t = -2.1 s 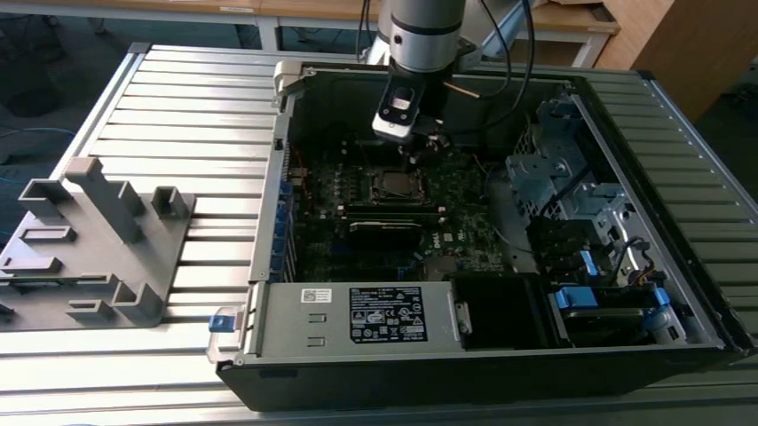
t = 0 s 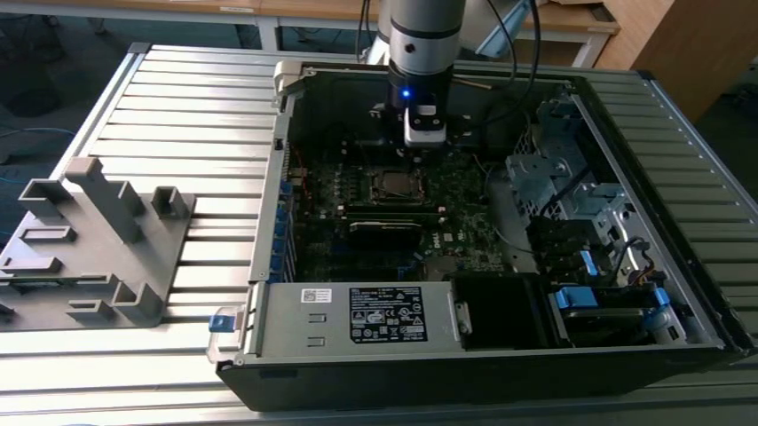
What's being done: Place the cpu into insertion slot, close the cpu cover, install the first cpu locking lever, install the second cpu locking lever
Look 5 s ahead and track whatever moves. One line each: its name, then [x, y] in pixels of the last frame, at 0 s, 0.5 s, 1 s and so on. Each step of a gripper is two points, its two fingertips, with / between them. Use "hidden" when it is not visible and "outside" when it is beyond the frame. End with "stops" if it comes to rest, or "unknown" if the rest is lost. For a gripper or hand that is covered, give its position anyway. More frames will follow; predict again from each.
gripper: [409, 171]/[409, 171] [409, 171]/[409, 171] [409, 171]/[409, 171] [409, 171]/[408, 171] [407, 172]/[407, 172] [405, 172]/[404, 172] [404, 172]/[404, 172] [404, 172]/[404, 172] [403, 175]/[403, 175] [400, 176]/[400, 176] [393, 176]/[392, 176]

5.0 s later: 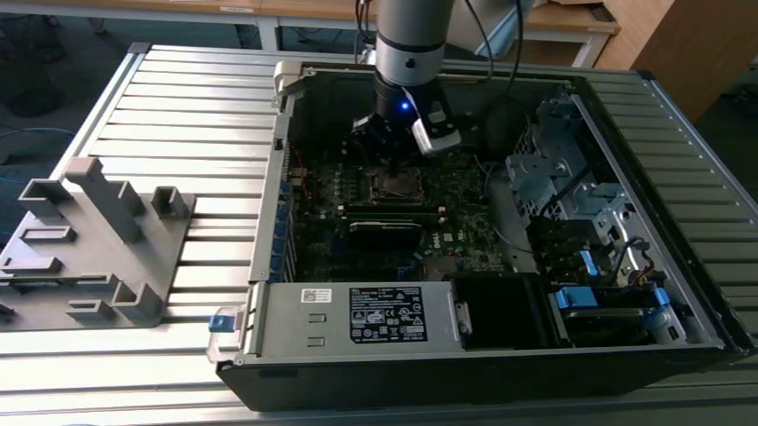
gripper: [393, 176]/[392, 176] [387, 177]/[387, 177] [386, 178]/[385, 178] [385, 178]/[385, 178] [382, 178]/[382, 178] [381, 179]/[381, 179] [380, 180]/[380, 180] stops

